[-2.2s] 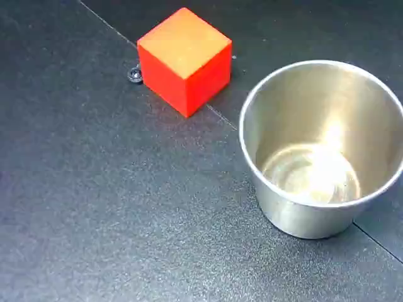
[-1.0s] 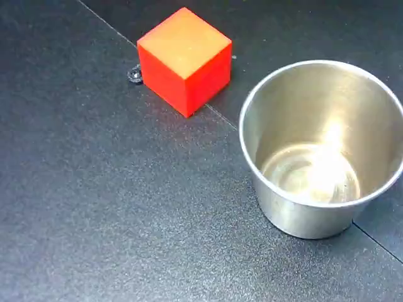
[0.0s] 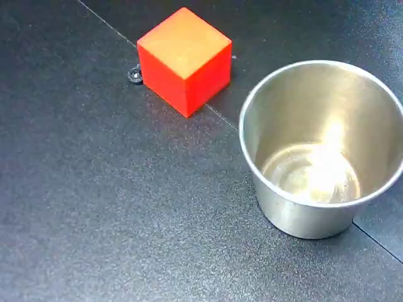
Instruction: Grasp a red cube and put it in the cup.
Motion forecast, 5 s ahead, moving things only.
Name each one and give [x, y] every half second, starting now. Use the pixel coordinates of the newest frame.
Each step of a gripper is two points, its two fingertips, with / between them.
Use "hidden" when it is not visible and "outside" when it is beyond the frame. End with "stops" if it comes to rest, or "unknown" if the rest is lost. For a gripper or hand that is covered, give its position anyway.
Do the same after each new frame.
red cube: [184, 62] [184, 62] [184, 62] [184, 62] [184, 62] [184, 62] [184, 63] [183, 63] [184, 63] [191, 57] [199, 51]
green gripper: outside outside outside outside outside [156, 29]/[232, 1] [157, 52]/[231, 16] [158, 75]/[231, 31] [159, 92]/[230, 42] [161, 88]/[229, 39] [168, 82]/[229, 36]

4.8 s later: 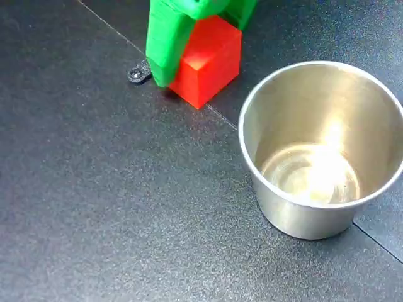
red cube: [195, 54] [205, 47] [173, 0] [223, 21] [272, 41] [322, 62] [331, 71] [339, 80] [336, 93] [338, 91] [336, 97]
green gripper: [162, 85]/[228, 36] [176, 78]/[230, 34] outside outside outside [287, 99]/[343, 49] [295, 105]/[350, 55] [304, 111]/[356, 61] [297, 123]/[353, 74] [296, 120]/[353, 72] [298, 120]/[356, 72]

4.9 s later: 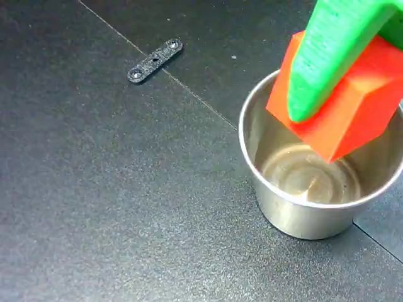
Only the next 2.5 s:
red cube: [338, 91] [329, 129] [323, 153] stops
steel cup: [320, 149] [323, 144] [326, 140] stops
green gripper: [296, 121]/[353, 72] [309, 116]/[373, 73] [318, 113]/[386, 74] [329, 81]/[395, 45] [339, 52]/[402, 19] outside

